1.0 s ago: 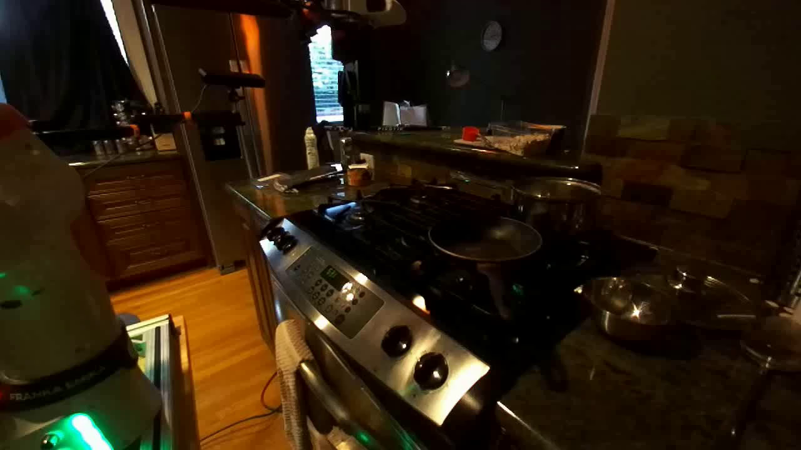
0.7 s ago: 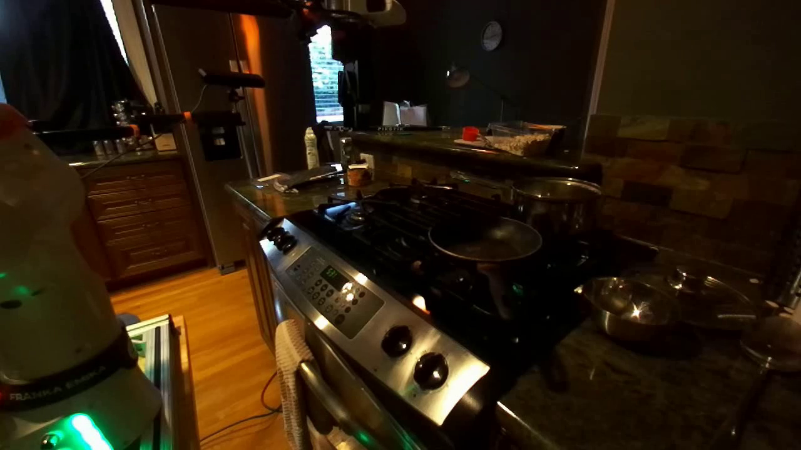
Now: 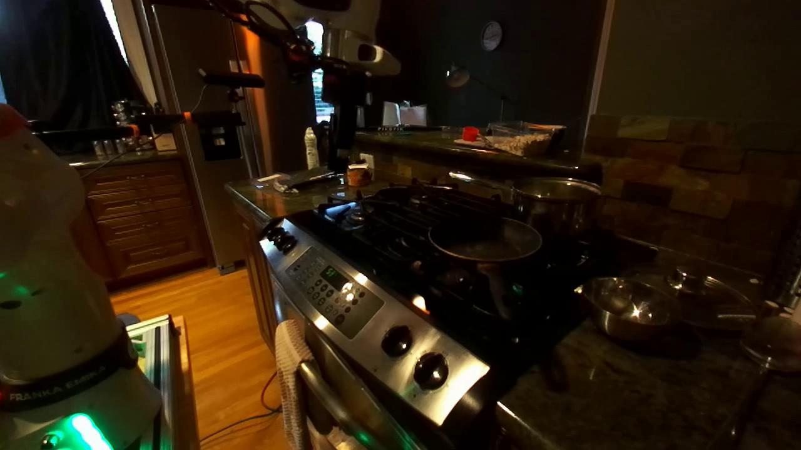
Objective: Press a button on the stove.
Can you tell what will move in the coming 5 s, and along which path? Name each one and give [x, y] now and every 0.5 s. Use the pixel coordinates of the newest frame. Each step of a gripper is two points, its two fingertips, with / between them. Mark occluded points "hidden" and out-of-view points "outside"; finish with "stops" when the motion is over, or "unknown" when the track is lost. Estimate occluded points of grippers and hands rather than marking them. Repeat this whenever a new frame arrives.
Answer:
gripper: [342, 173]/[335, 170] [313, 230]/[311, 223] [312, 252]/[312, 248] [311, 255]/[311, 255] [312, 283]/[311, 282] [321, 303]/[321, 303] [325, 311]/[325, 311] stops

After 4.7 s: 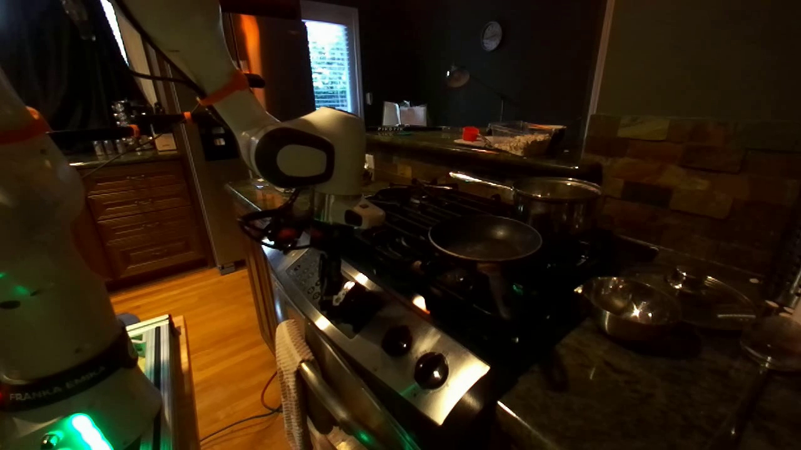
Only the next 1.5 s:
gripper: [327, 308]/[327, 308] [327, 308]/[326, 308] [315, 300]/[315, 300] [300, 260]/[293, 257]

